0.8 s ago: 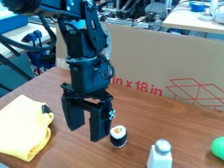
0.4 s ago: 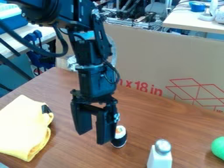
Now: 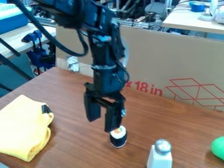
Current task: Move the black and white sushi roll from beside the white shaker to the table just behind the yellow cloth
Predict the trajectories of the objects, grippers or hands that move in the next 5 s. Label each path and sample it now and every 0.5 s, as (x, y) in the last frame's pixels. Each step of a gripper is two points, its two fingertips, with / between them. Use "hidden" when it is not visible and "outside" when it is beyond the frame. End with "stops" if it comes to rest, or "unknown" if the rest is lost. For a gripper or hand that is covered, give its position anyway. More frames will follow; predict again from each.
black and white sushi roll: (118, 136) (118, 136) (118, 136) (118, 136) (117, 134) (112, 115) (81, 95) (63, 88) (59, 90) (57, 98) (58, 99)
black robot gripper: (95, 119)/(113, 129) (102, 123)/(119, 135) (108, 126)/(124, 139) (113, 130)/(129, 143) (112, 131)/(124, 140) (106, 113)/(118, 120) (75, 95)/(88, 99) (56, 88)/(69, 91) (52, 91)/(66, 93) (49, 100)/(64, 99) (50, 103)/(65, 100)

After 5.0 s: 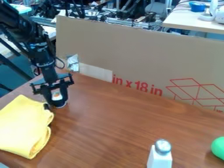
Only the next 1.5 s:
black robot gripper: (50, 103)/(65, 100) (55, 86)/(78, 84) (72, 99)/(97, 102) (99, 120)/(123, 132)

